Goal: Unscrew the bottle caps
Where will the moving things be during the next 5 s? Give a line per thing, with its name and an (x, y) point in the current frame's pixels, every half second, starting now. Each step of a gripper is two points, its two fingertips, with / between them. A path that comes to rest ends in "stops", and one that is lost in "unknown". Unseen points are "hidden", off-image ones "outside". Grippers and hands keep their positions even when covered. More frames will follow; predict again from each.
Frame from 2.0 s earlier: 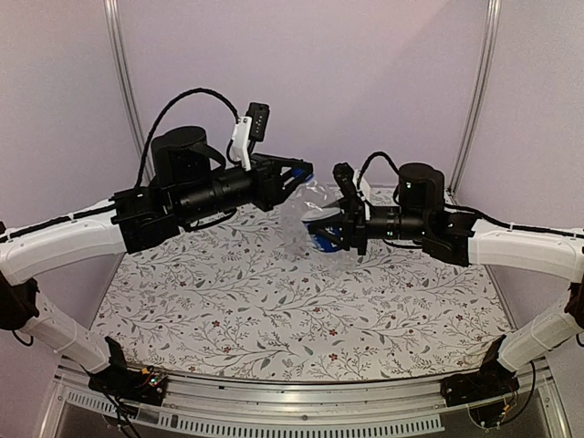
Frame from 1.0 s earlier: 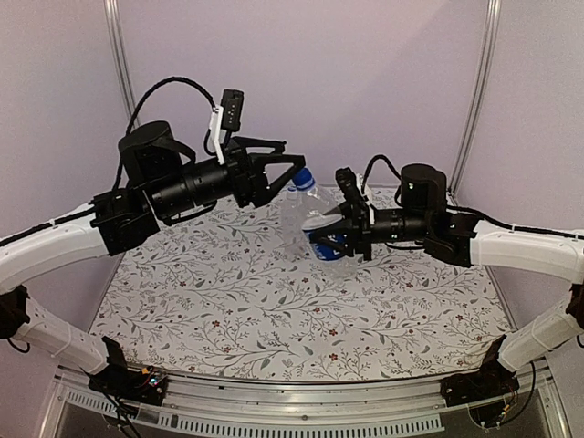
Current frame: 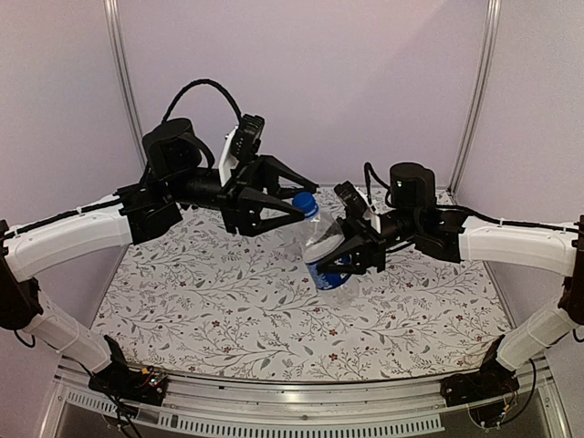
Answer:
blue-labeled Pepsi bottle: (327, 255) (324, 247) (320, 240) (325, 226) (341, 213) (347, 209) (345, 214) (342, 223) (343, 228) (336, 244) (316, 265)
blue bottle cap: (305, 203) (303, 195) (300, 186) (288, 161) (265, 195) hidden hidden hidden hidden (250, 302) (250, 302)
robot's left gripper: (314, 188)/(303, 213) (314, 192)/(308, 209) (305, 176)/(306, 186) (290, 146)/(300, 148) (265, 185)/(274, 188) (250, 242)/(259, 244) (247, 288)/(255, 291) (249, 296)/(258, 299) (239, 284)/(264, 293) (243, 227)/(267, 242) (278, 201)/(292, 221)
robot's right gripper: (318, 268)/(309, 255) (318, 268)/(309, 255) (309, 248)/(306, 237) (310, 225)/(315, 215) (327, 219)/(332, 210) (334, 210)/(340, 201) (331, 216)/(336, 207) (330, 224)/(336, 216) (330, 228)/(336, 219) (322, 251)/(325, 240) (303, 274)/(301, 261)

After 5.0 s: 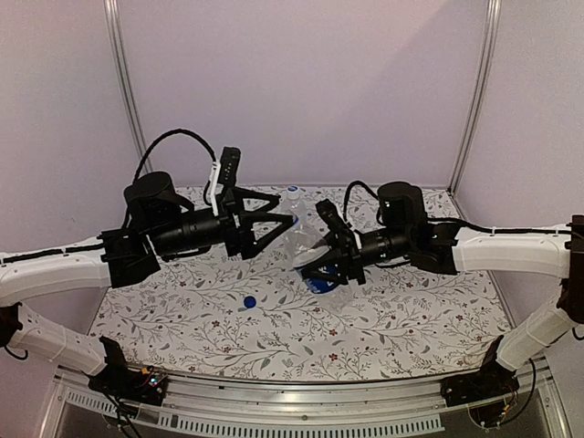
blue-labeled Pepsi bottle: (316, 265) (316, 266) (307, 264) (280, 255) (257, 250) (238, 247) (228, 246) stops
robot's left gripper: (278, 201)/(292, 221) (294, 220)/(300, 230) (296, 222)/(299, 229) (275, 212)/(280, 219) (233, 212)/(242, 217) (223, 215)/(233, 219) (221, 214)/(231, 218) (210, 207)/(240, 216) (222, 185)/(254, 195) (261, 175)/(291, 185) (278, 188)/(303, 197)
robot's right gripper: (303, 274)/(301, 261) (301, 277)/(299, 264) (301, 279)/(299, 264) (301, 284)/(303, 251) (307, 268)/(318, 238) (307, 268)/(319, 238) (307, 269)/(320, 239) (308, 268)/(322, 240) (311, 257)/(331, 232) (316, 252)/(340, 231) (325, 258)/(349, 236)

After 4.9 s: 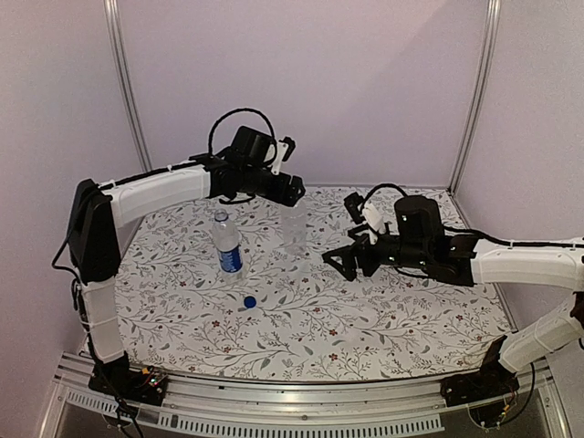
clear unlabeled bottle: (293, 224) (292, 223) (289, 221) (295, 207) (304, 216) (310, 233) (313, 240) (315, 242) (314, 243) (314, 246) (316, 251)
white bottle cap with blue logo: hidden hidden hidden (276, 162) (281, 175) (288, 187) (292, 192) (295, 193) (293, 196) (293, 198) (296, 202)
robot's left gripper: (277, 184)/(303, 193) (284, 192)/(300, 199) (288, 193)/(296, 198) (283, 159)/(291, 165) (287, 183)/(292, 190) (297, 194)/(300, 201) (303, 198)/(305, 206) (304, 198)/(306, 205) (303, 200)/(306, 208) (300, 193)/(306, 210) (301, 183)/(300, 207)
robot's right gripper: (324, 256)/(349, 234) (325, 260)/(350, 239) (329, 257)/(355, 237) (333, 241)/(360, 218) (315, 254)/(329, 222) (312, 262)/(320, 233) (306, 265)/(310, 234) (304, 263)/(308, 233) (304, 263)/(306, 241) (304, 264)/(305, 245) (307, 274)/(303, 255)

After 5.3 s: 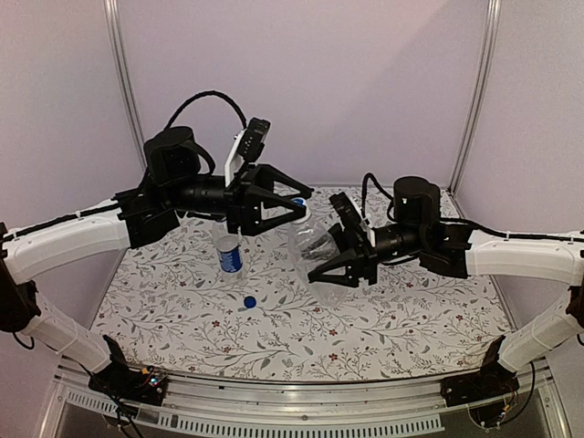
clear unlabeled bottle: (318, 255) (317, 256) (315, 255) (314, 246) (315, 234) (314, 244) (314, 254) (314, 260) (313, 258) (310, 248) (309, 236)
white bottle cap with blue logo: (299, 206) (299, 207) (297, 206) (295, 198) (294, 190) (292, 200) (290, 210) (290, 216) (290, 214) (287, 203) (284, 191)
robot's left gripper: (309, 192)/(304, 210) (311, 197)/(305, 211) (309, 197)/(306, 206) (302, 186)/(303, 193) (297, 179)/(305, 180) (292, 172)/(311, 177) (296, 178)/(293, 206) (308, 202)/(299, 226) (304, 206)/(299, 218) (297, 191)/(296, 200) (287, 177)/(294, 177)
robot's right gripper: (309, 276)/(303, 258) (309, 277)/(303, 258) (308, 278)/(302, 260) (305, 262)/(305, 245) (309, 245)/(316, 231) (309, 256)/(312, 239) (309, 274)/(304, 256) (309, 281)/(301, 264) (310, 281)/(301, 264) (303, 264)/(301, 247) (302, 245)/(306, 231)

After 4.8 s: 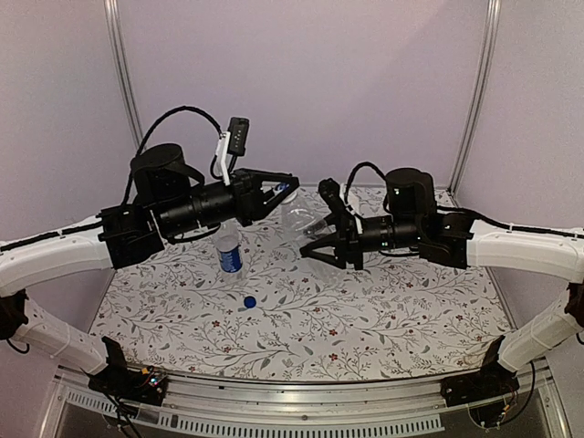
clear unlabeled bottle: (309, 235) (309, 236) (311, 245) (312, 255) (312, 258) (308, 254) (305, 233) (308, 233) (314, 250) stops
white bottle cap with blue logo: (284, 191) (284, 192) (286, 202) (287, 213) (287, 216) (284, 211) (280, 190) (282, 190) (288, 207) stops
robot's left gripper: (290, 179)/(296, 181) (281, 174)/(297, 175) (277, 167)/(284, 185) (297, 192)/(287, 220) (300, 202)/(292, 219) (296, 199)/(293, 209) (283, 177)/(290, 177) (275, 171)/(293, 174) (285, 176)/(285, 208) (304, 200)/(298, 220) (303, 202)/(299, 214)
robot's right gripper: (302, 249)/(306, 234) (303, 246)/(307, 231) (306, 266)/(302, 250) (308, 279)/(299, 263) (308, 281)/(299, 265) (304, 274)/(298, 259) (300, 246)/(303, 232) (302, 247)/(304, 232) (309, 272)/(301, 256) (313, 279)/(302, 265) (312, 279)/(301, 264)

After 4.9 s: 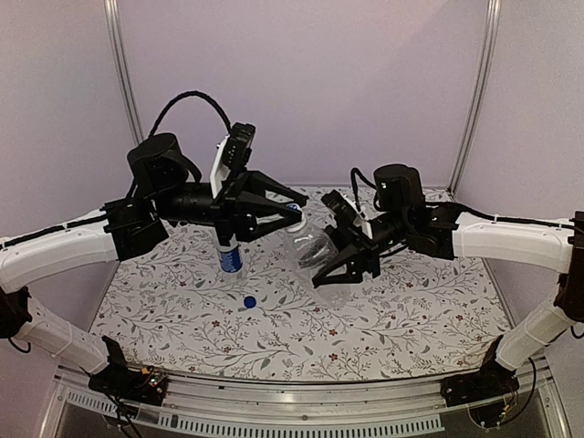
clear unlabeled bottle: (318, 258) (309, 240) (306, 229) (311, 241) (317, 252) (318, 257) (318, 256) (315, 249) (311, 231) (313, 232) (319, 245)
white bottle cap with blue logo: (292, 214) (282, 195) (280, 184) (284, 199) (290, 210) (293, 213) (293, 212) (290, 205) (285, 188) (288, 189) (293, 201)
robot's left gripper: (303, 202)/(300, 215) (291, 183)/(294, 190) (284, 175)/(292, 175) (282, 167)/(298, 179) (292, 175)/(288, 208) (304, 196)/(296, 223) (304, 199)/(299, 218) (302, 199)/(300, 210) (290, 178)/(296, 180) (286, 173)/(304, 178) (287, 164)/(297, 184)
robot's right gripper: (314, 280)/(302, 265) (302, 258)/(299, 243) (300, 243)/(303, 229) (303, 257)/(303, 244) (310, 273)/(303, 259) (313, 277)/(305, 264) (313, 277)/(304, 265) (308, 270)/(302, 258) (304, 245)/(306, 233) (307, 247)/(308, 236) (310, 263)/(307, 251)

